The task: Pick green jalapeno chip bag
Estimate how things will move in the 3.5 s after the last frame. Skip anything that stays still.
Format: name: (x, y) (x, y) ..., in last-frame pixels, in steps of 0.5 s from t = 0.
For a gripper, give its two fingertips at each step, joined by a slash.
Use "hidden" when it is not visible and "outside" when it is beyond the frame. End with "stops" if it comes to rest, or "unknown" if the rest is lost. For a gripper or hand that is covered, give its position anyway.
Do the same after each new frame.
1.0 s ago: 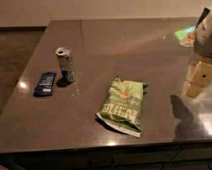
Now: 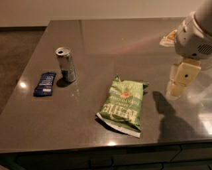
green jalapeno chip bag: (123, 106) (123, 106) (123, 106) (123, 106) (123, 107) (122, 105) (122, 94) (121, 83)
robot gripper: (161, 44)/(171, 98) (143, 54)/(156, 103) (125, 63)/(141, 108) (122, 68)/(140, 111) (124, 78)/(136, 108) (126, 83)/(132, 98) (128, 73)/(132, 85) (130, 63)/(133, 71)

